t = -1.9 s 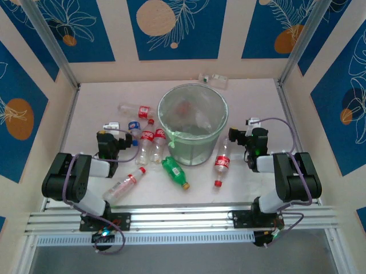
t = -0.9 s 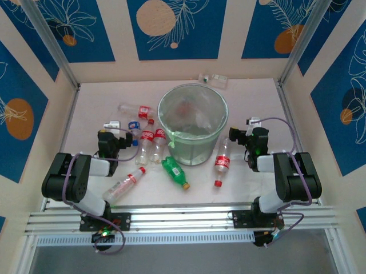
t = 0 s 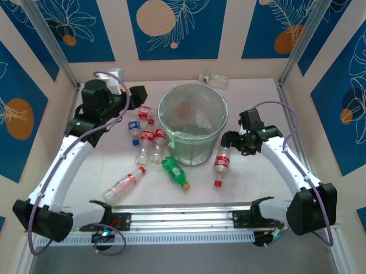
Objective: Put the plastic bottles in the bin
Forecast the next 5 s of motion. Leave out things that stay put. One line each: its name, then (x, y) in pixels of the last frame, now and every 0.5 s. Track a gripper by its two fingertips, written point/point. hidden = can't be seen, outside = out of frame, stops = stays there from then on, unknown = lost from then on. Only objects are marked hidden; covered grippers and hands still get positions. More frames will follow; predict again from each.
red-label cola bottle: (222, 160) (222, 160) (224, 158) (233, 155) (241, 106) (210, 76) (190, 103) (189, 111) (186, 124) (187, 129) (187, 130)
robot's left gripper: (130, 90)/(144, 88) (158, 107)/(168, 106) (159, 110)/(167, 110) (161, 109)/(168, 109) stops
robot's right gripper: (227, 143)/(243, 147) (222, 156)/(236, 161) (220, 156)/(231, 160) (229, 155)/(238, 158) (255, 109)/(265, 112) (208, 81)/(218, 80) (189, 109)/(198, 107) (187, 118)/(197, 114) (185, 116)/(198, 111) (188, 106)/(203, 100) (229, 77)/(244, 77)

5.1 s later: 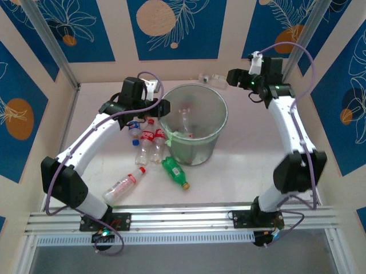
clear square bottle: (214, 81) (214, 81) (213, 81) (212, 86) (212, 88) (211, 88) (210, 88) hidden hidden hidden hidden
robot's right gripper: (229, 76)/(244, 78) (219, 81)/(229, 86) (216, 72)/(227, 79) (215, 80)/(226, 86) (219, 88)/(231, 94) (218, 76)/(230, 81) (214, 87)/(227, 91) (201, 89)/(214, 94) (201, 93)/(213, 99) (206, 97)/(216, 102) (217, 103)/(225, 107)

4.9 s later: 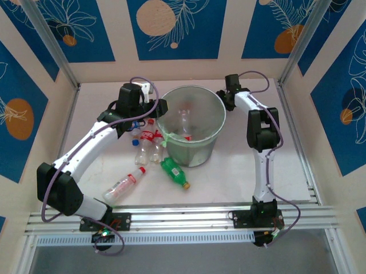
clear square bottle: hidden hidden (234, 115) (240, 104) (227, 91) (210, 101) (194, 112) (192, 123) (190, 132) (191, 133) (196, 134)
robot's left gripper: (158, 106)/(167, 105) (159, 109)/(168, 108) (161, 107)/(170, 107) (162, 108)/(171, 107) (163, 108)/(171, 108) (162, 109)/(170, 109) (162, 109)/(170, 109) (162, 109)/(170, 109) (162, 109)/(170, 109) (162, 109)/(170, 109) (166, 109)/(174, 107)
robot's right gripper: (216, 101)/(224, 106) (220, 110)/(228, 115) (229, 117)/(237, 122) (240, 109)/(249, 113) (212, 97)/(222, 97) (189, 112)/(199, 110) (190, 121)/(200, 119) (189, 122)/(202, 119) (188, 120)/(203, 117) (197, 107)/(212, 104) (227, 111)/(241, 113)

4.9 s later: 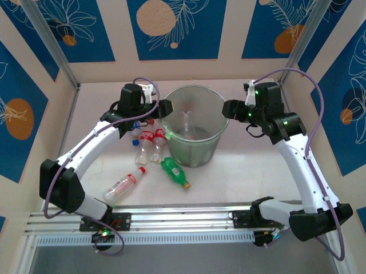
translucent green bin: (194, 125) (211, 126) (221, 127) (222, 127) (222, 127) (222, 127) (222, 127) (222, 127) (222, 127) (219, 127) (217, 127)
red-label cola bottle: (188, 131) (204, 132) (214, 133) (214, 133) (214, 133) (214, 133) (214, 133) (214, 133) (214, 133) (213, 133) (210, 133)
clear square bottle: (193, 134) (207, 135) (216, 135) (217, 135) (217, 135) (217, 135) (217, 135) (217, 135) (217, 135) (215, 135) (214, 135)
small blue-label Pepsi bottle: (134, 130) (134, 130) (134, 130) (134, 130) (134, 130) (134, 130) (134, 130) (133, 128) (129, 122) (140, 99) (184, 91)
robot's left gripper: (165, 109)/(173, 107) (182, 109)/(190, 107) (190, 108)/(205, 108) (179, 97)/(196, 99) (136, 104)/(155, 102) (113, 139)/(130, 134) (122, 136)/(136, 131) (126, 132)/(136, 129) (124, 131)/(134, 128) (126, 107)/(136, 105) (176, 87)/(187, 91)
robot's right gripper: (226, 107)/(240, 109) (239, 114)/(253, 119) (244, 117)/(257, 122) (243, 116)/(256, 122) (243, 117)/(257, 123) (244, 116)/(257, 121) (244, 116)/(257, 121) (243, 116)/(257, 121) (243, 116)/(257, 121) (241, 116)/(254, 121) (237, 118)/(250, 122)

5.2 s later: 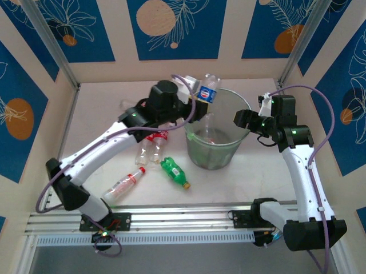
small blue-label Pepsi bottle: (206, 95) (211, 112) (216, 129) (217, 136) stops
white-label bottle with red cap: (123, 186) (123, 186) (123, 186) (123, 186) (123, 186) (123, 186) (123, 186) (124, 186) (124, 187) (128, 186) (129, 181)
robot's left gripper: (197, 100)/(207, 104) (210, 114)/(219, 118) (209, 117)/(221, 122) (209, 116)/(222, 122) (198, 102)/(213, 109) (137, 114)/(154, 115) (113, 174)/(135, 172) (114, 181)/(136, 179) (118, 184)/(135, 182) (121, 183)/(133, 183) (124, 179)/(134, 179)

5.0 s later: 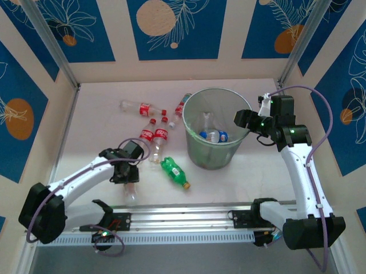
white-label bottle with red cap: (129, 181) (130, 164) (150, 122) (193, 90) (208, 108) (224, 126) stops
robot's left gripper: (124, 179)/(134, 178) (122, 166)/(132, 163) (144, 112)/(154, 111) (199, 84)/(207, 85) (222, 109)/(230, 112) (218, 114)/(234, 119) (213, 110)/(230, 117) (147, 106)/(165, 108) (132, 139)/(150, 139) (132, 144)/(148, 143) (135, 148)/(146, 148)
robot's right gripper: (238, 118)/(251, 122) (238, 117)/(251, 121) (238, 115)/(251, 120) (238, 115)/(251, 120) (238, 115)/(251, 120) (238, 115)/(251, 120) (238, 115)/(251, 120) (238, 115)/(251, 120) (241, 114)/(254, 119) (243, 116)/(254, 120) (246, 117)/(253, 119)

